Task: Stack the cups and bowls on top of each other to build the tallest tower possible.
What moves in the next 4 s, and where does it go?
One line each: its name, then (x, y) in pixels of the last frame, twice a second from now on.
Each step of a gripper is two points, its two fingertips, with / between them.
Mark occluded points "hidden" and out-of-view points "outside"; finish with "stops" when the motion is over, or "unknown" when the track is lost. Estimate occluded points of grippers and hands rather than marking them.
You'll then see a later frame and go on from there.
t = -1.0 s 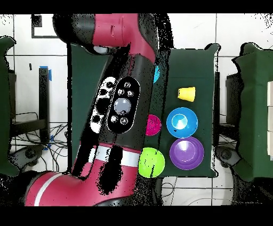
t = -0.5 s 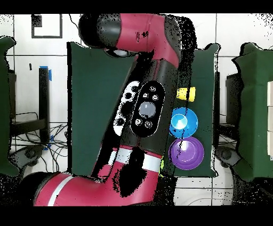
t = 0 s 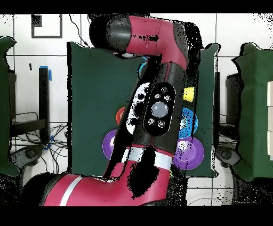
gripper: (142, 39)/(142, 39) (136, 37)/(136, 37) (134, 37)/(134, 37) (136, 39)/(136, 39) (138, 40)/(138, 40) (138, 40)/(138, 40) (139, 38)/(139, 38) (139, 37)/(139, 37) (139, 42)/(139, 42)

